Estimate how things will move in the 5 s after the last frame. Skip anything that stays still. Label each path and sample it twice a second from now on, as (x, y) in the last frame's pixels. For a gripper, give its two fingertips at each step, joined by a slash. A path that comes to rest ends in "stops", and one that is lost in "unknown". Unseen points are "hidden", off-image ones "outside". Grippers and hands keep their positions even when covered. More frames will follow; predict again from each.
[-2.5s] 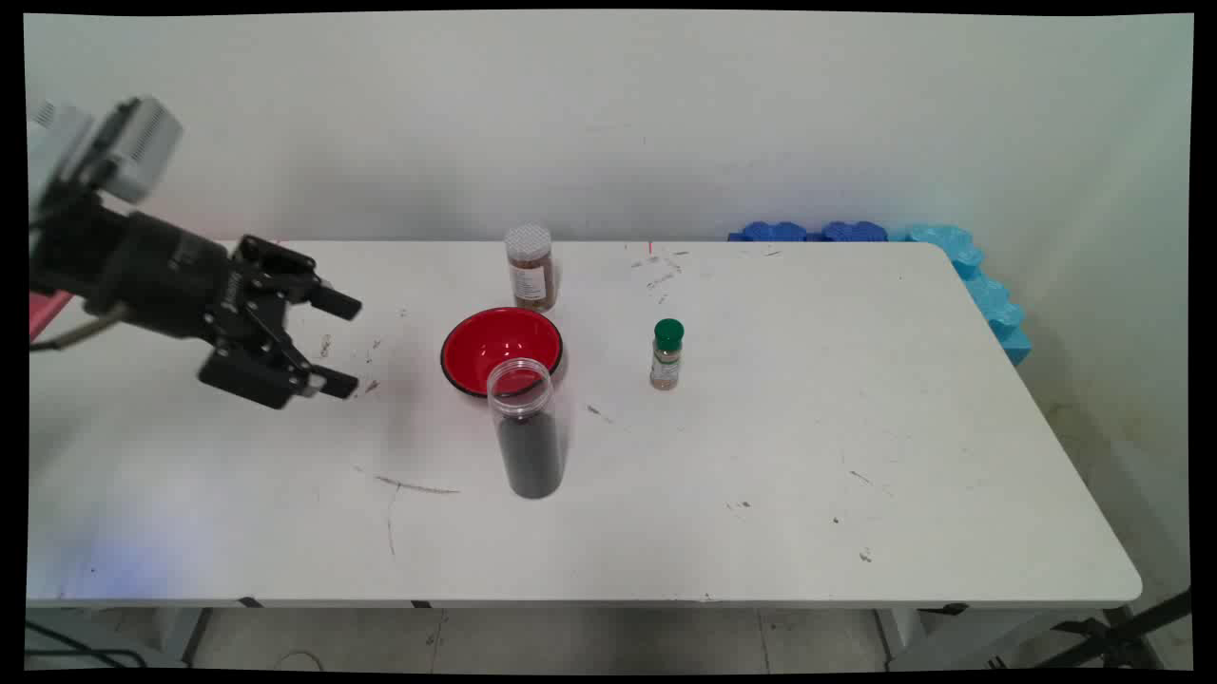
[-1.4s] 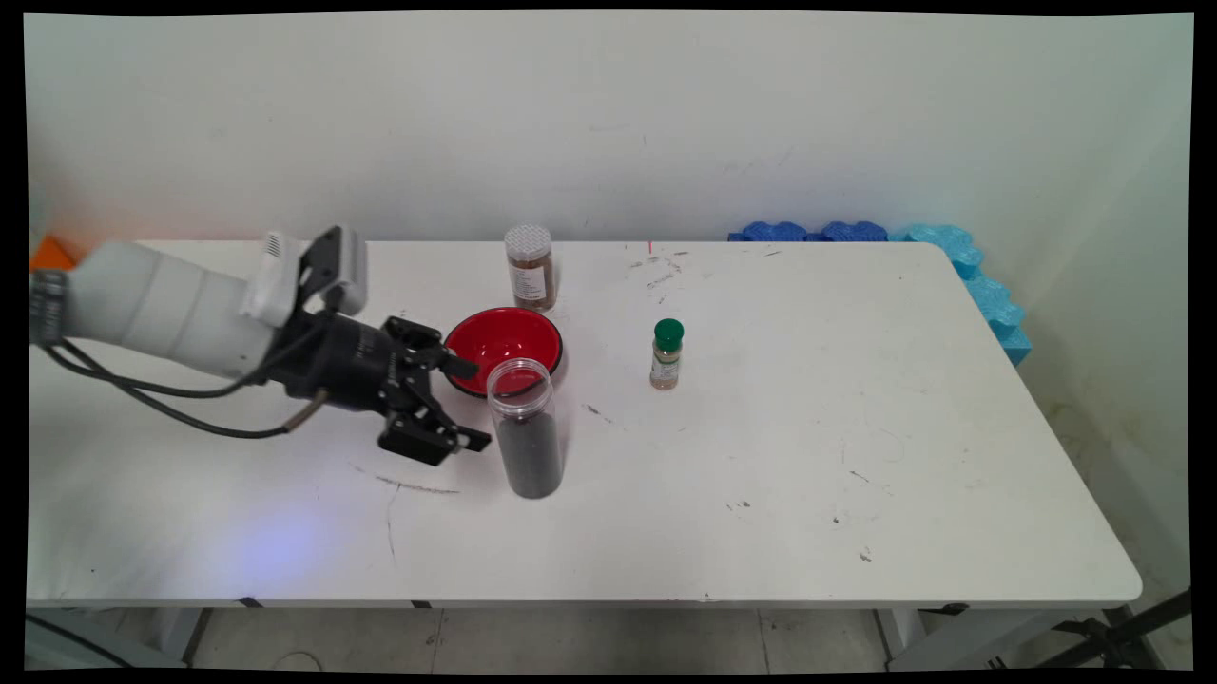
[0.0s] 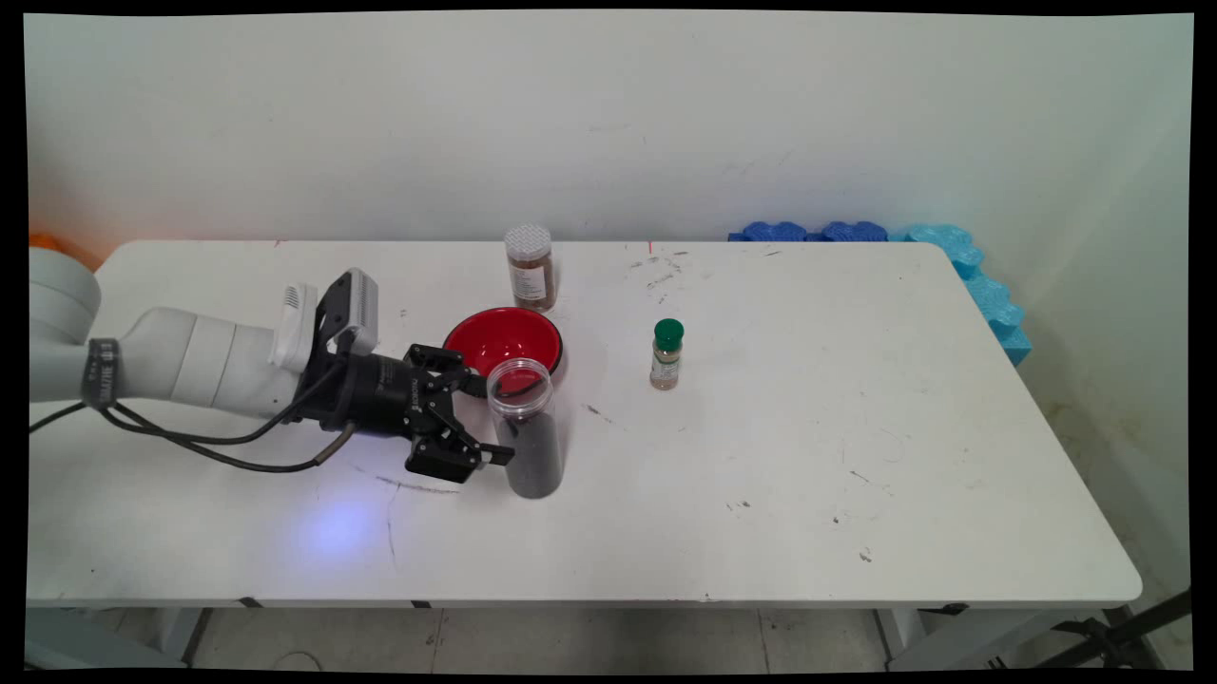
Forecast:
clear jar of black seeds: (527, 429) (527, 429) (527, 429) (525, 427) (523, 424) (520, 421) (516, 409) (510, 394) (505, 378) (511, 364) (510, 359)
black two-finger gripper: (512, 458)/(498, 389) (521, 453)/(509, 388) (533, 451)/(522, 389) (537, 446)/(526, 388) (535, 440)/(524, 386) (533, 433)/(522, 384) (531, 416)/(520, 377) (529, 394)/(519, 368) (527, 372)/(517, 358) (535, 351)/(509, 353) (537, 342)/(499, 353)

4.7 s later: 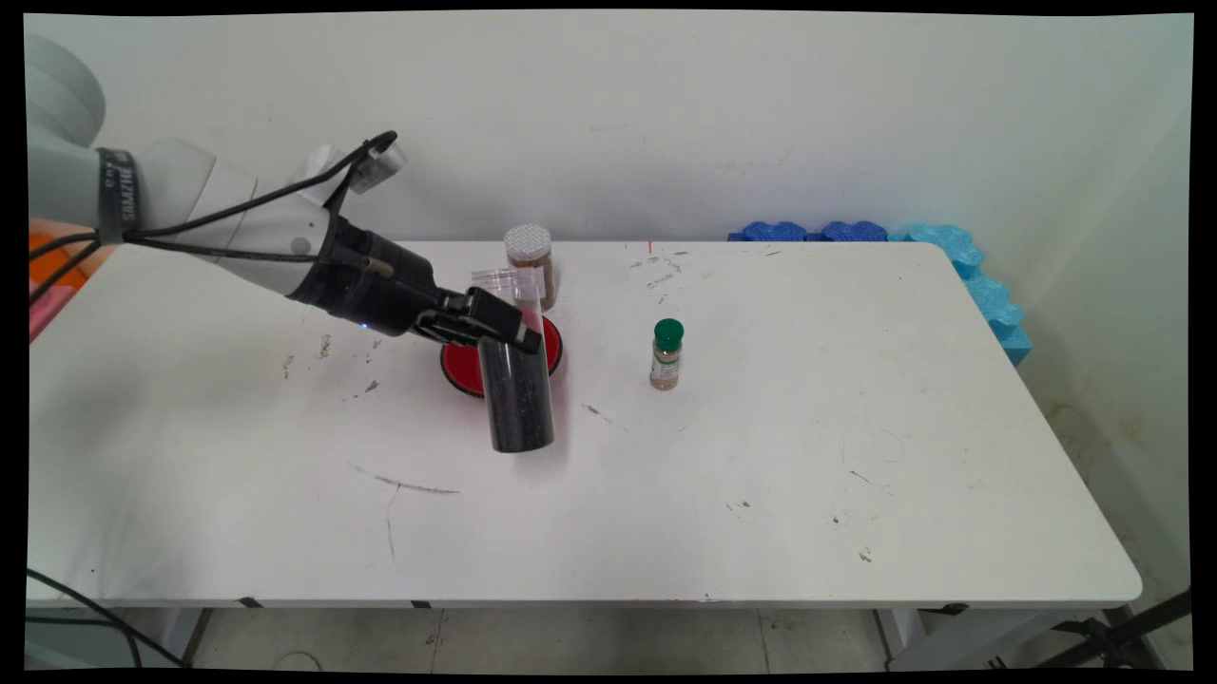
clear jar of black seeds: (513, 359) (511, 360) (515, 363) (519, 372) (522, 381) (527, 378) (532, 374) stops
black two-finger gripper: (538, 344)/(506, 352) (537, 343)/(498, 355) (542, 346)/(496, 361) stops

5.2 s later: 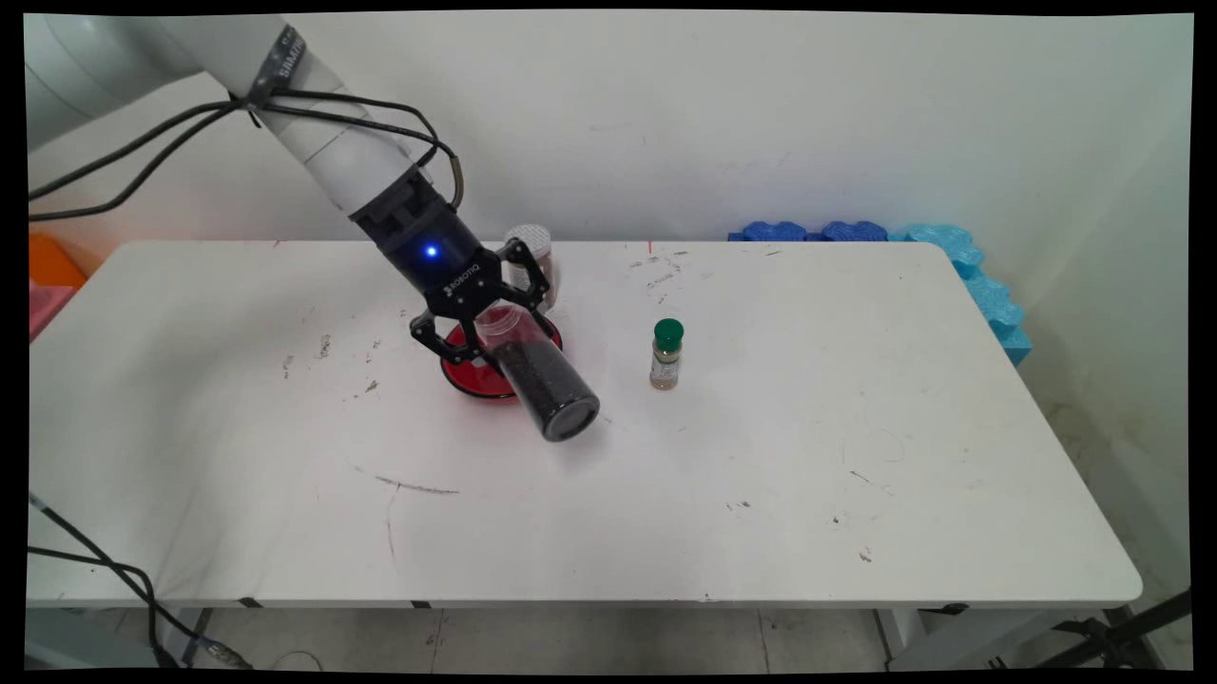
clear jar of black seeds: (536, 371) (542, 372) (550, 372) (560, 365) (569, 358) (575, 353) (577, 350) (574, 350) (569, 347) (565, 344) (561, 340)
black two-finger gripper: (551, 334)/(496, 369) (556, 337)/(500, 371) (563, 342)/(508, 376) (572, 337)/(521, 375) (580, 330)/(532, 372) (584, 324)/(539, 368) (584, 322)/(541, 367) (580, 321)/(538, 367) (574, 319)/(533, 364) (570, 315)/(528, 361) (565, 312)/(525, 359)

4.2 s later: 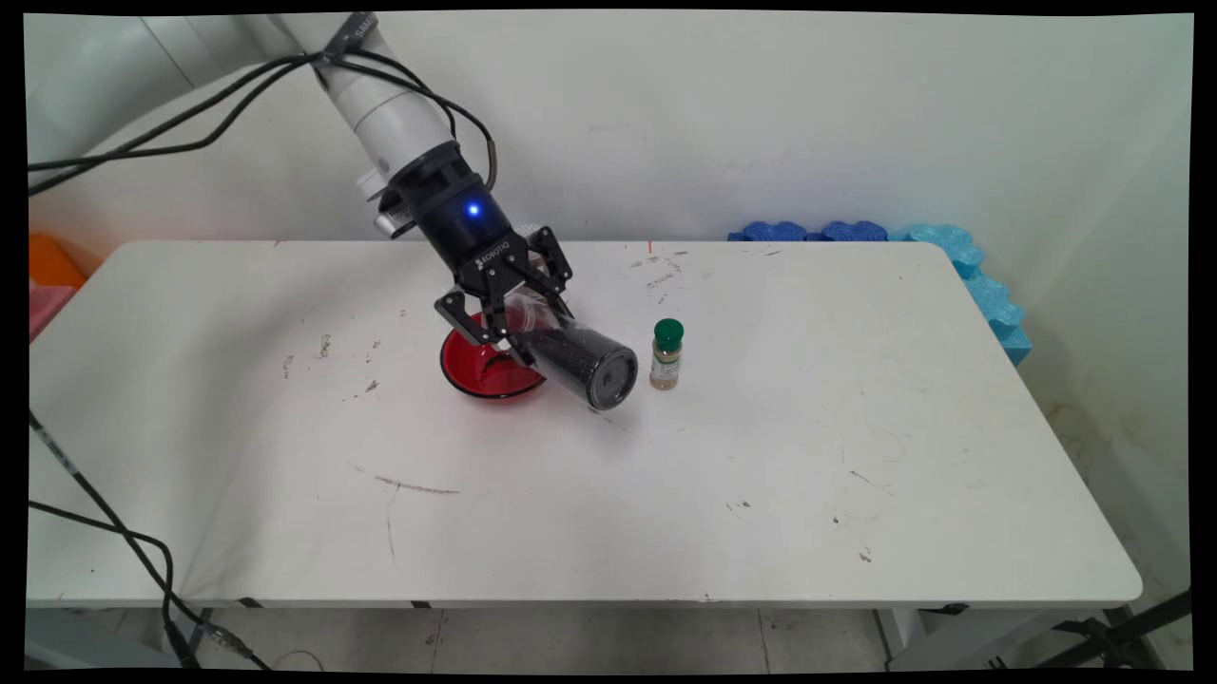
clear jar of black seeds: (567, 346) (563, 342) (560, 339) (558, 336) (565, 332) (572, 328) (578, 324) (578, 325) (576, 328) (575, 330) (564, 340)

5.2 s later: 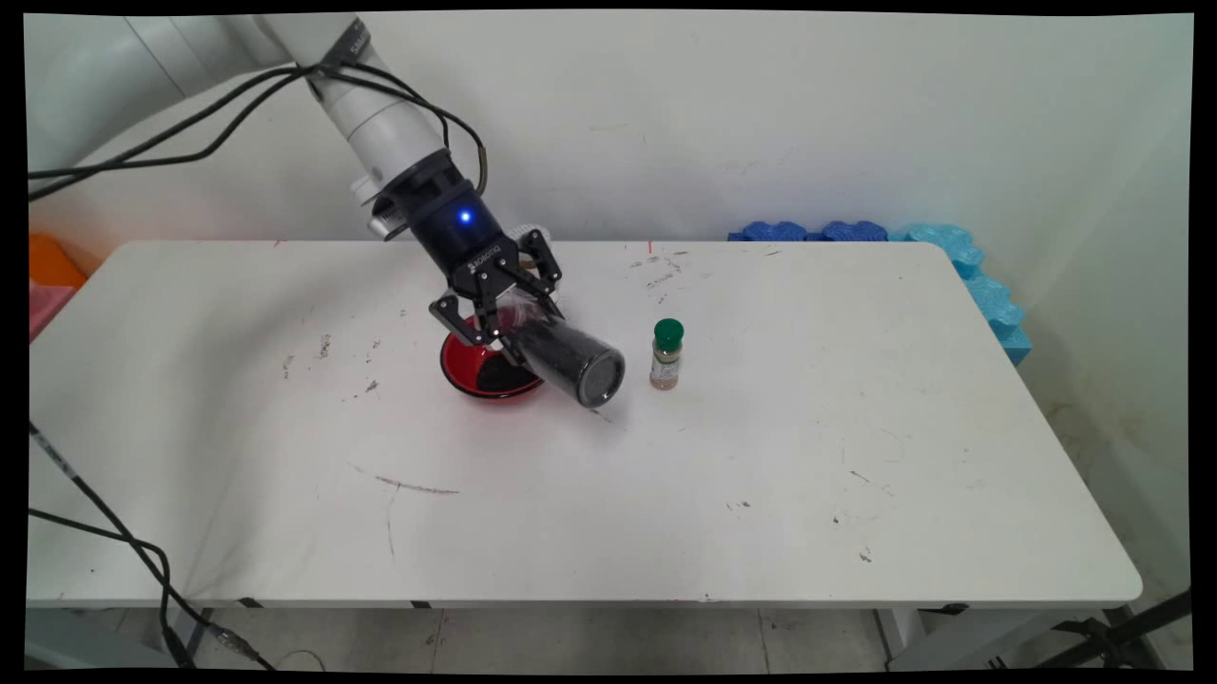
clear jar of black seeds: (557, 346) (536, 361) (515, 374) (503, 376) (499, 370) (501, 357) (504, 338) (503, 325) (502, 311) (512, 308) (534, 318)
black two-finger gripper: (561, 317)/(521, 363) (545, 332)/(498, 371) (530, 343)/(478, 377) (522, 345)/(470, 374) (522, 342)/(469, 365) (526, 337)/(476, 352) (530, 329)/(488, 338) (529, 321)/(497, 324) (527, 312)/(505, 310) (535, 315)/(519, 303) (554, 331)/(540, 305)

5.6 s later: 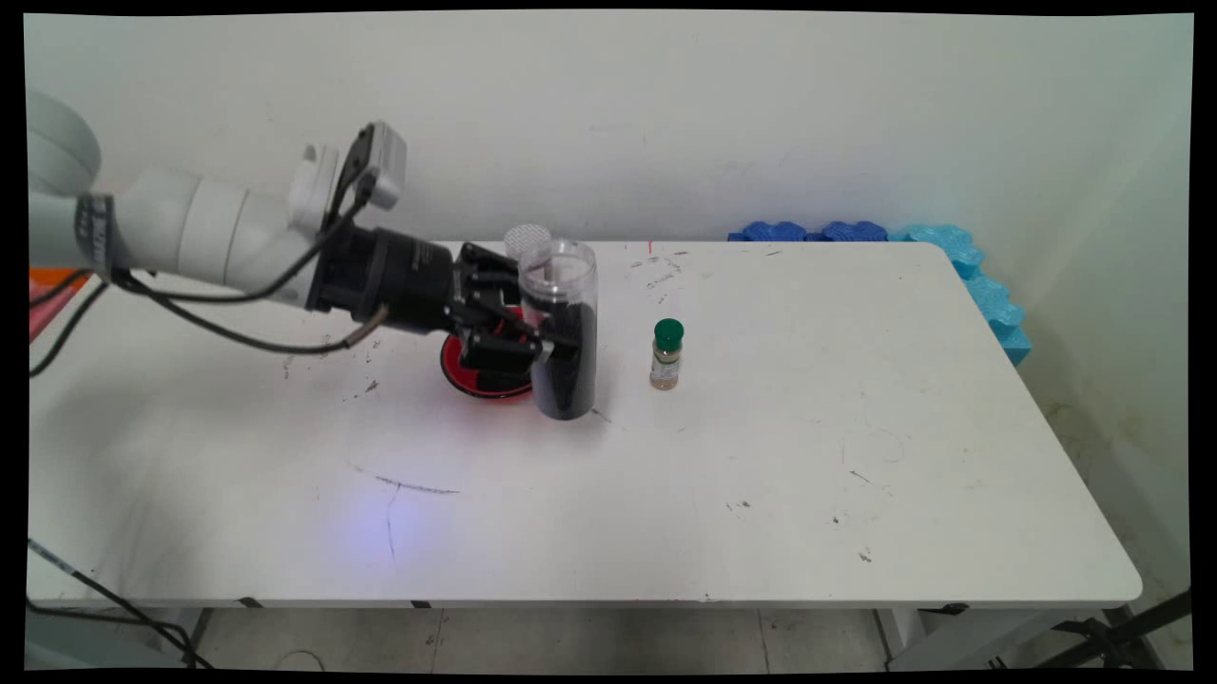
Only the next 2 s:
clear jar of black seeds: (561, 329) (553, 366) (546, 403) (541, 417) (534, 427)
black two-finger gripper: (576, 350)/(565, 308) (566, 388)/(556, 338) (555, 426)/(548, 369) (549, 438)/(541, 377) (542, 448)/(532, 386)

